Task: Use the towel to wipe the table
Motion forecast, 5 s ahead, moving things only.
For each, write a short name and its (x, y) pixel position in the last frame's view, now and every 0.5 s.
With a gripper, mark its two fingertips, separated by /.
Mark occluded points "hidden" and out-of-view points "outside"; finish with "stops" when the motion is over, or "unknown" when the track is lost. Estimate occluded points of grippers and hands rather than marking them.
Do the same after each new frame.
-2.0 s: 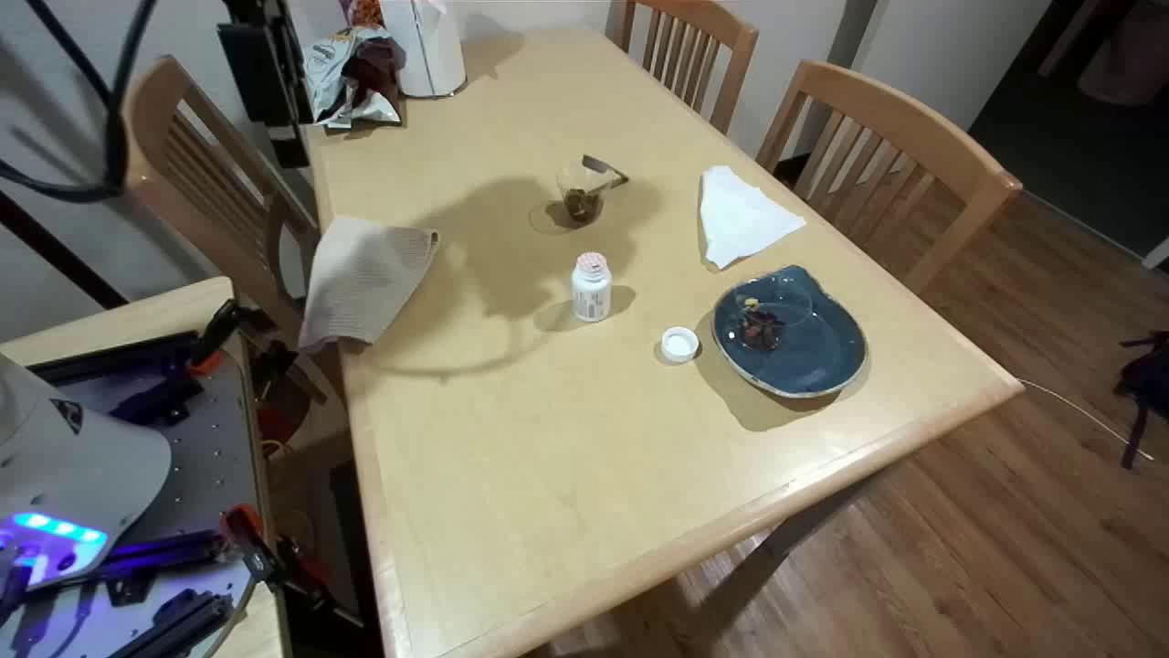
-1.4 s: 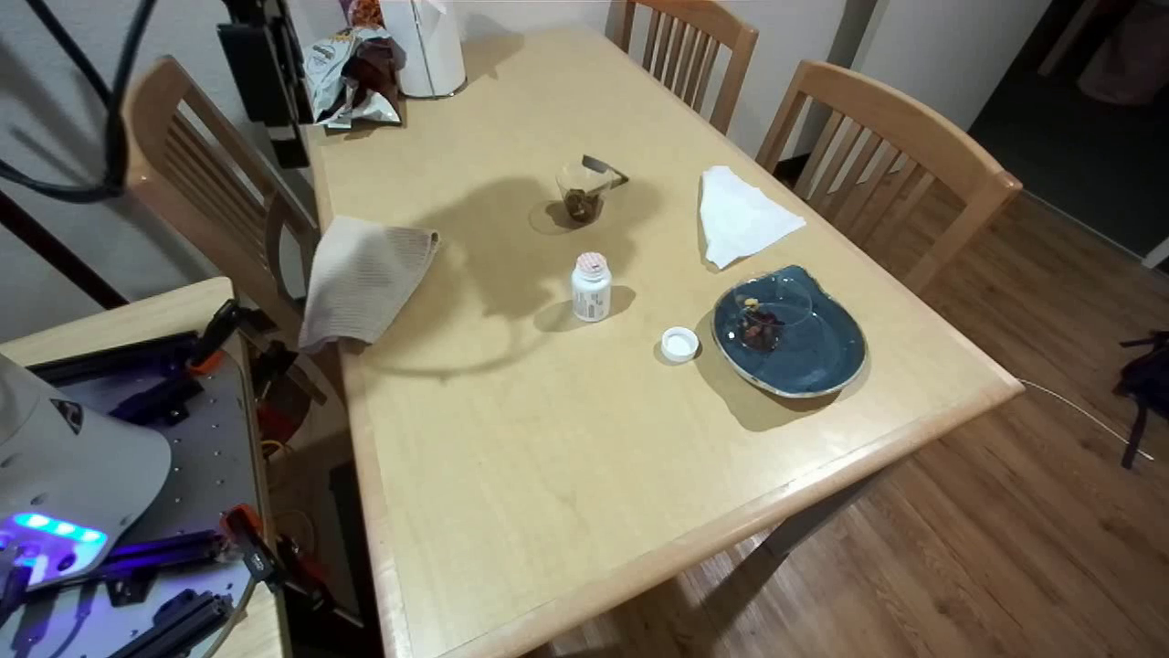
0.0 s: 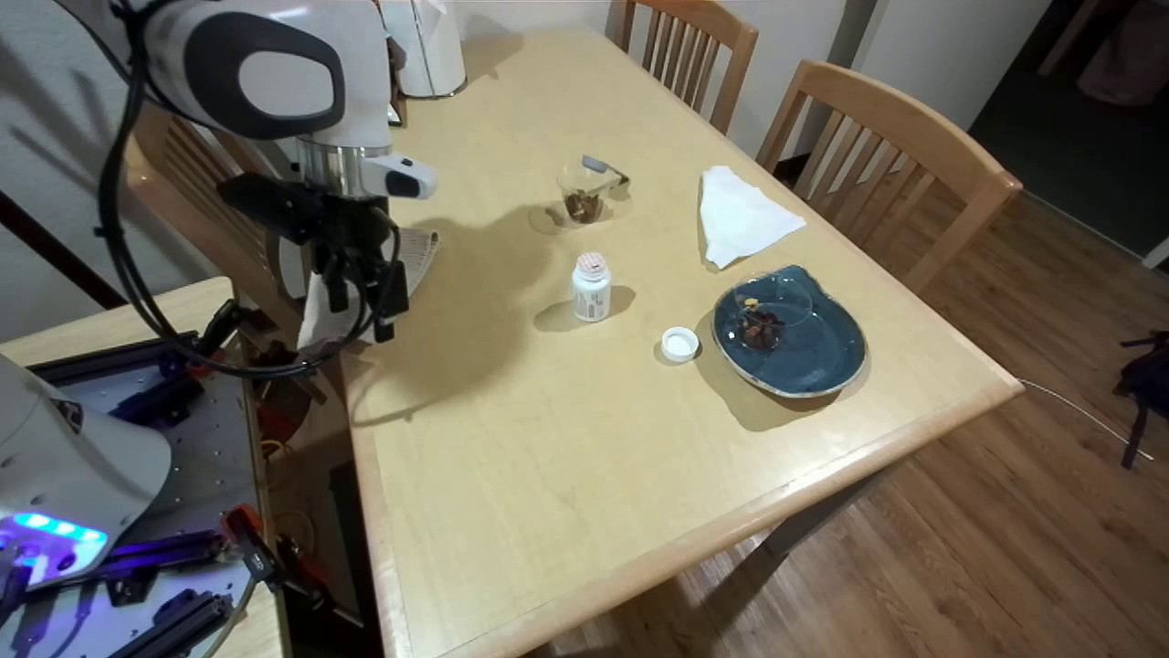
beige towel: (365, 281) (365, 281) (365, 281) (365, 281) (365, 281) (362, 280) (360, 280) (367, 285) (374, 291) (391, 326) (409, 358)
gripper: (383, 339)/(343, 312) (384, 344)/(344, 317) (369, 354)/(345, 336) (357, 358)/(347, 350) (367, 357)/(344, 341) (414, 325)/(363, 310) (408, 326)/(370, 320) (394, 327)/(384, 325) (412, 324)/(409, 324) (415, 372)/(412, 371) (420, 428)/(419, 426)

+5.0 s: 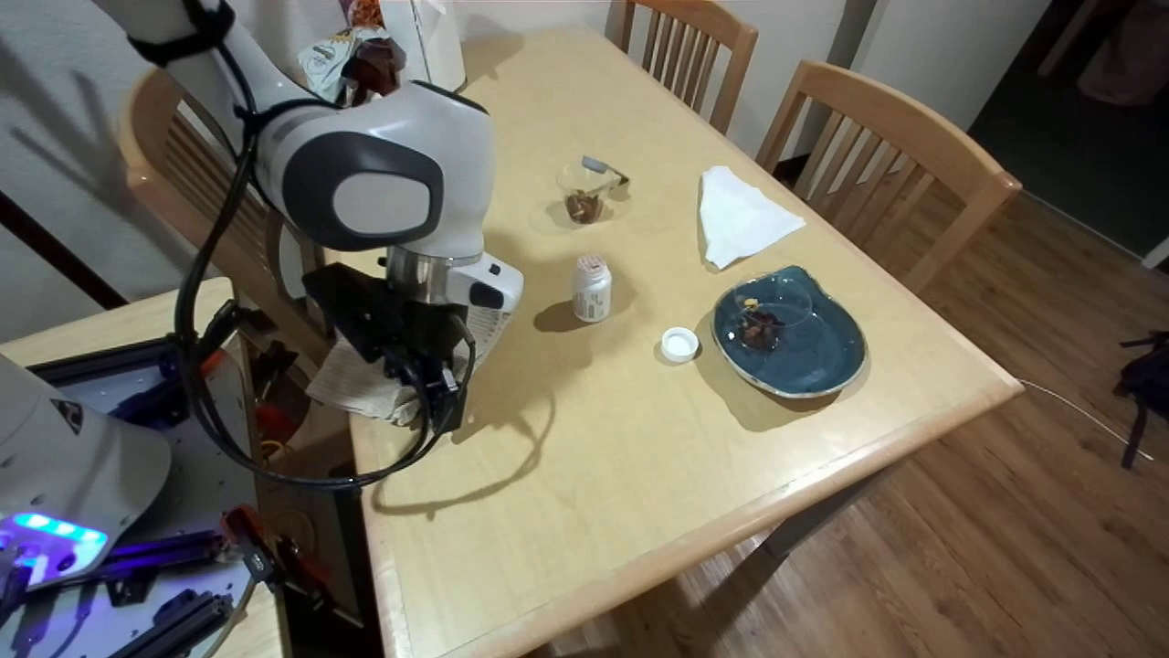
beige towel: (409, 358) (462, 382) (487, 392) (493, 400) (492, 403) (492, 405) (493, 405) stops
gripper: (420, 428)/(419, 426) (447, 461)/(446, 458) (468, 469)/(468, 465) (457, 461)/(457, 457) (442, 445)/(443, 418) (440, 452)/(441, 407) (442, 454)/(441, 396) (455, 415)/(445, 354) (455, 414)/(445, 353) (459, 404)/(449, 343) (472, 449)/(460, 385)

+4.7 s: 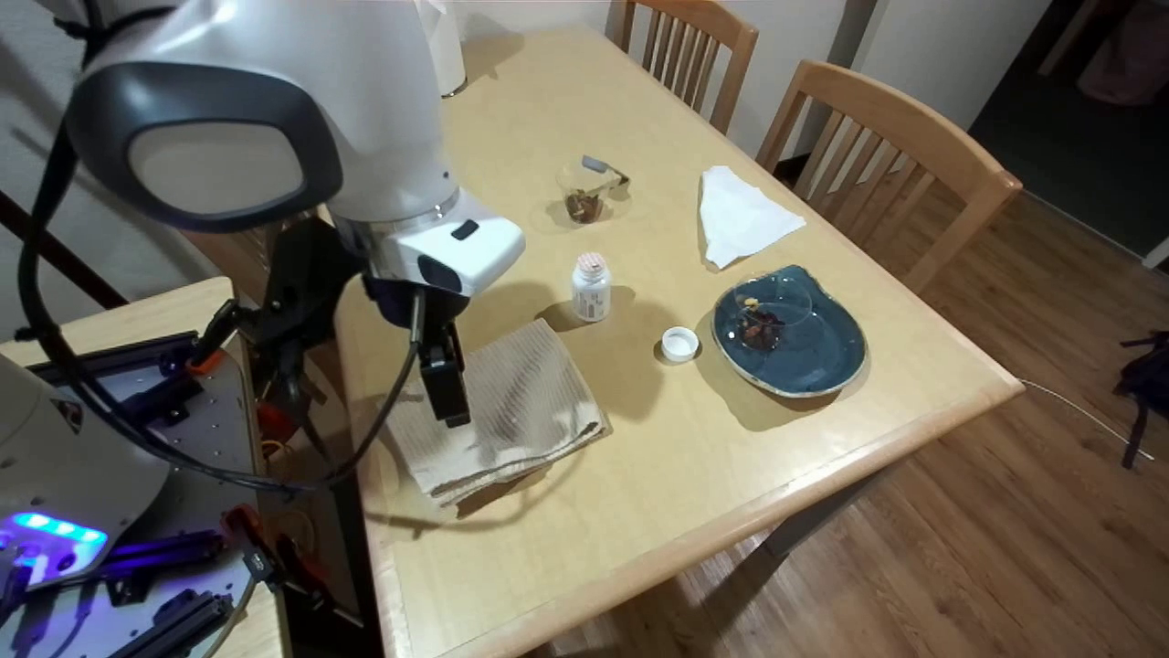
beige towel: (493, 409) (496, 418) (502, 416) (510, 408) (511, 389) (491, 372) (471, 377) (466, 373) (463, 355) (460, 328) (462, 333)
gripper: (458, 421)/(448, 358) (494, 458)/(478, 396) (520, 466)/(503, 426) (520, 446)/(515, 435) (520, 416)/(518, 414) (497, 390)/(495, 388) (473, 404)/(471, 402) (474, 406)/(471, 404) (474, 380)/(471, 378) (470, 345)/(467, 344) (471, 340)/(468, 339)

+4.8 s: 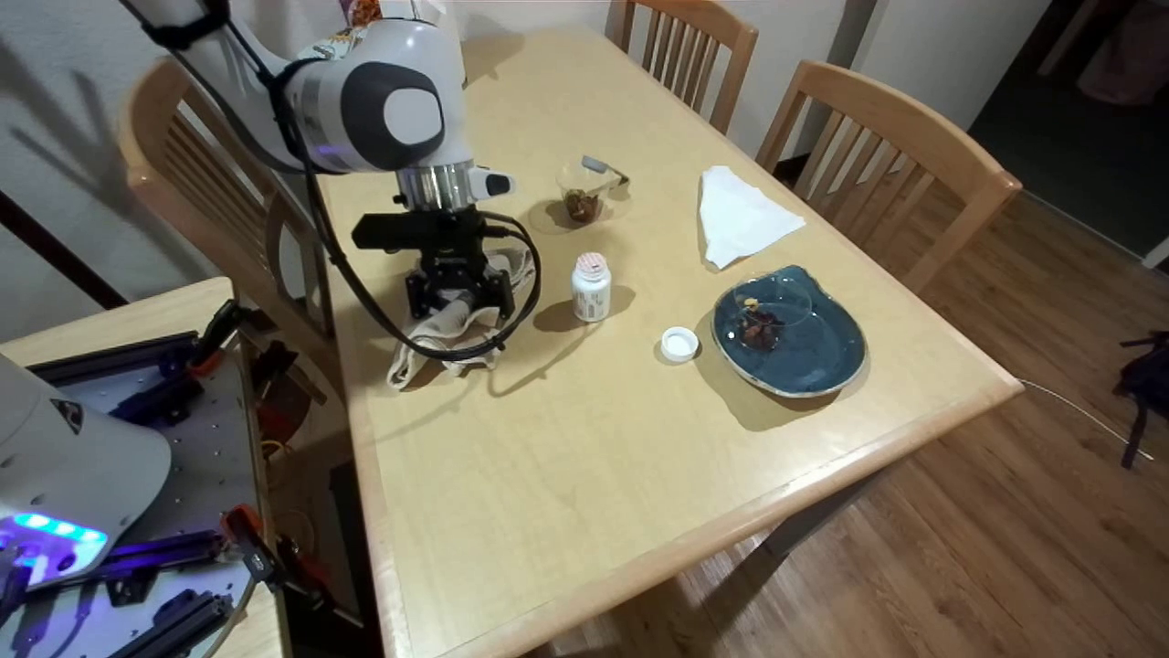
beige towel: (460, 318) (465, 355) (469, 392) (472, 405) (464, 386) (450, 352) (435, 321) (436, 308) (445, 337) (445, 414) (442, 445)
gripper: (471, 338)/(468, 338) (473, 352)/(470, 352) (481, 417)/(478, 416) (481, 435)/(478, 434) (482, 417)/(478, 416) (461, 375)/(458, 375) (447, 339)/(444, 340) (447, 327)/(443, 327) (456, 362)/(453, 362) (456, 453)/(452, 452) (450, 470)/(447, 468)

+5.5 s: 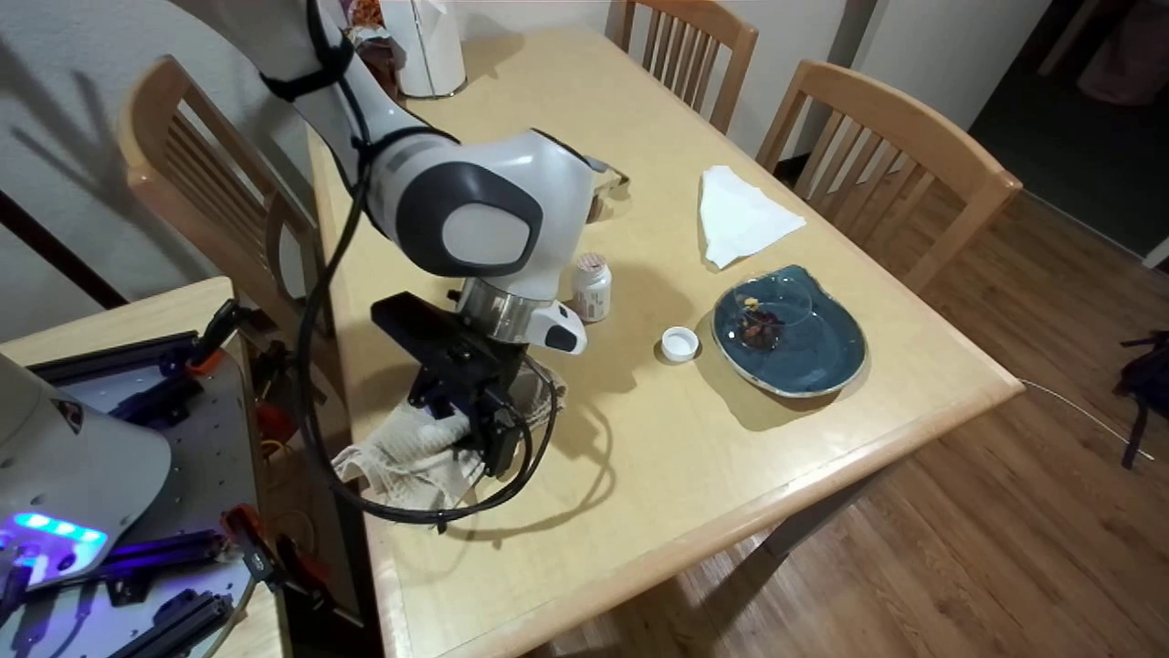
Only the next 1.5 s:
beige towel: (444, 444) (466, 411) (479, 388) (480, 382)
gripper: (452, 469)/(441, 458) (494, 437)/(464, 404) (512, 372)/(470, 335) (494, 305)/(453, 270)

